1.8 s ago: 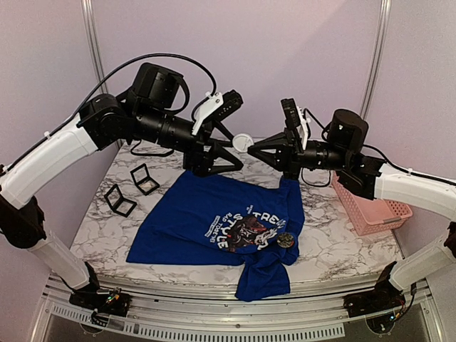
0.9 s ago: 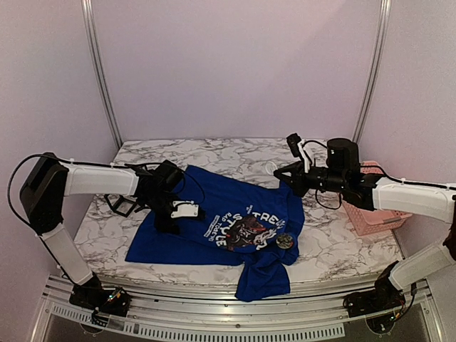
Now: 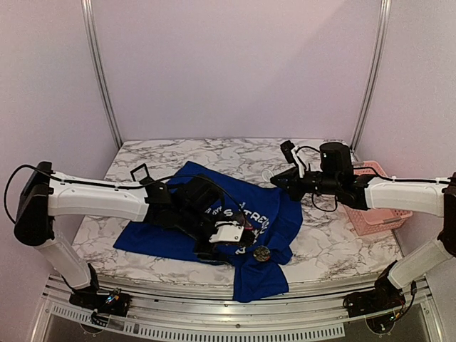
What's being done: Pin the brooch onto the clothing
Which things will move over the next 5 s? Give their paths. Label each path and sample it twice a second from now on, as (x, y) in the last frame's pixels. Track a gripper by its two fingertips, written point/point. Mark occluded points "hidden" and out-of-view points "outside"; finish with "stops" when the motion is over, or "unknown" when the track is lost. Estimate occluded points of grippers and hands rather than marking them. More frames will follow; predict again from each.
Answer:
blue printed T-shirt: (217, 224) (217, 224) (219, 227) (221, 230) stops
colourful round brooch with white back: (268, 175) (267, 177) (262, 180) (257, 182) (260, 180) (272, 175) (274, 174) (268, 182) (261, 195) (257, 197) (257, 199)
dark patterned round brooch: (261, 254) (261, 254) (258, 246) (255, 239) (256, 226) (261, 214) (264, 213) (265, 213) (265, 213) (266, 214) (268, 220)
robot's left gripper: (239, 241)/(232, 264) (242, 239)/(240, 259) (241, 247)/(241, 247) (249, 219)/(249, 219) (245, 220)/(245, 220) (247, 211)/(249, 213) (224, 208)/(229, 223) (233, 204)/(239, 220) (244, 201)/(250, 208) (245, 208)/(247, 212) (251, 215)/(251, 215)
robot's right gripper: (272, 180)/(272, 180) (271, 182)/(272, 181) (271, 182)/(271, 182) (259, 187)/(260, 187) (263, 187)/(263, 187) (278, 179)/(278, 178) (278, 179)/(278, 179) (271, 185)/(271, 184) (265, 200)/(265, 200) (262, 200)/(262, 200) (260, 204)/(260, 203)

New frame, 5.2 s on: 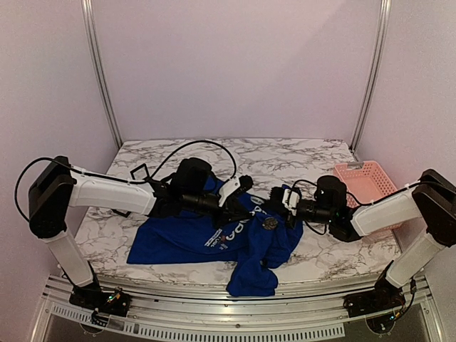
colourful round brooch with white back: (257, 201) (261, 195) (264, 196) (265, 199) (263, 202) (262, 206) (268, 195) (267, 199) stops
robot's left gripper: (251, 216)/(251, 217) (251, 209)/(253, 221) (249, 206)/(251, 218) (254, 212)/(254, 212) (256, 211)/(256, 212) (255, 211)/(255, 211) (254, 209)/(255, 212) (255, 200)/(254, 216) (253, 206)/(253, 216) (251, 211)/(251, 212) (254, 211)/(254, 211)
robot's right gripper: (262, 204)/(263, 203) (268, 199)/(268, 199) (268, 200)/(269, 200) (268, 201)/(269, 201) (266, 207)/(267, 207) (267, 209)/(267, 208) (273, 199)/(273, 199) (273, 204)/(273, 203) (273, 204)/(273, 204) (271, 207)/(271, 207) (267, 208)/(267, 207)

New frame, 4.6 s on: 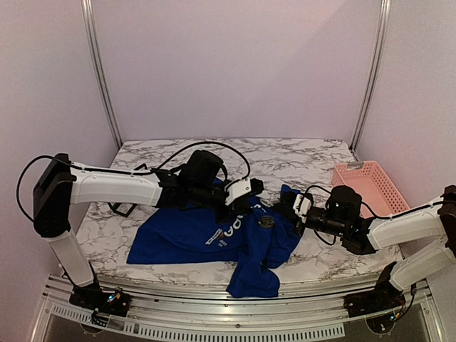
colourful round brooch with white back: (266, 203) (267, 200) (268, 197) (267, 196) (265, 202) (264, 204) (261, 203) (256, 200) stops
dark patterned round brooch: (266, 222) (266, 222) (266, 222) (266, 222) (266, 219) (265, 219) (263, 219) (259, 216) stops
robot's left gripper: (251, 210)/(252, 211) (254, 211)/(254, 211) (254, 211)/(254, 212) (254, 211)/(254, 211) (255, 208)/(255, 208) (255, 208)/(256, 208) (256, 206)/(256, 207) (256, 208)/(256, 208) (255, 207)/(255, 208) (250, 203)/(253, 211) (238, 202)/(241, 223)
robot's right gripper: (271, 207)/(271, 206) (266, 208)/(266, 207) (265, 207)/(265, 206) (272, 202)/(272, 201) (270, 207)/(270, 206) (268, 208)/(269, 208) (264, 207)/(264, 207) (260, 205)/(260, 205) stops

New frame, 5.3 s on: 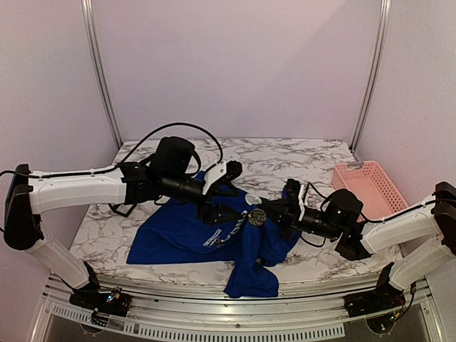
robot's left gripper: (239, 194)/(241, 216) (245, 195)/(245, 206) (249, 206)/(249, 207) (248, 207)/(248, 208) (249, 206)/(249, 207) (249, 205)/(249, 207) (250, 205)/(250, 206) (251, 204)/(251, 205) (251, 205)/(251, 206) (252, 206)/(252, 207) (252, 209)/(252, 211)
robot's right gripper: (258, 205)/(258, 204) (258, 210)/(258, 209) (258, 211)/(258, 210) (264, 211)/(270, 190) (253, 217)/(256, 204) (252, 211)/(254, 203) (252, 212)/(254, 203) (254, 212)/(255, 207) stops

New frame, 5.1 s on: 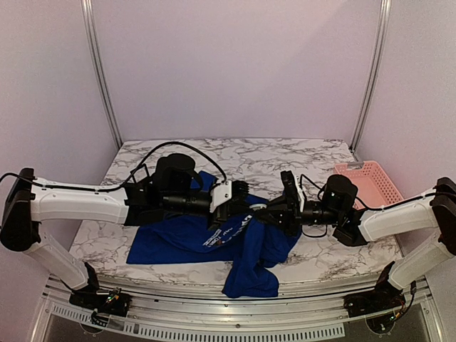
colourful round brooch with white back: (257, 207) (254, 210) (251, 213) (251, 214) (252, 215) (252, 215) (252, 212) (252, 211) (251, 210) (252, 211) (251, 217)
dark patterned round brooch: (261, 219) (260, 222) (259, 224) (258, 226) (258, 228) (258, 228) (258, 225) (258, 224) (258, 222) (259, 224) (259, 228)
robot's left gripper: (252, 210)/(253, 211) (252, 210)/(252, 211) (247, 213)/(247, 215) (247, 218)/(247, 220) (247, 218)/(247, 220) (247, 217)/(247, 219) stops
robot's right gripper: (256, 212)/(256, 209) (256, 213)/(256, 210) (259, 212)/(259, 205) (263, 218)/(264, 200) (254, 229)/(254, 212) (251, 223)/(252, 210) (251, 218)/(252, 211) (251, 216)/(251, 211) (251, 213)/(251, 210) (253, 214)/(253, 211) (258, 216)/(259, 206)

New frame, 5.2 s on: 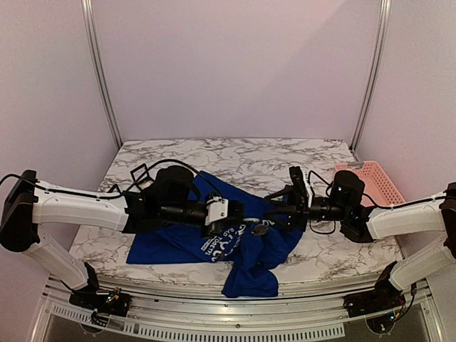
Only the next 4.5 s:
blue printed T-shirt: (221, 231) (221, 232) (222, 232) (220, 232) (246, 204) (245, 203) (244, 204) (245, 203) (249, 200) (259, 188)
colourful round brooch with white back: (251, 219) (248, 236) (245, 253) (246, 252) (295, 212) (298, 209) (299, 208) (299, 208) (300, 207) (301, 191)
robot's left gripper: (246, 221)/(246, 223) (235, 240)/(221, 267) (204, 160)/(213, 183) (190, 178)/(200, 188) (189, 169)/(190, 169) (188, 165)/(193, 171) (188, 229)/(185, 251) (194, 247)/(191, 272) (196, 248)/(196, 249) (176, 182)/(176, 182)
robot's right gripper: (264, 213)/(266, 199) (288, 190)/(302, 191) (292, 201)/(302, 202) (292, 197)/(292, 197) (312, 146)/(312, 146) (303, 132)/(313, 133) (307, 167)/(323, 168) (305, 242)/(321, 243) (321, 222)/(322, 222) (346, 159)/(346, 159)

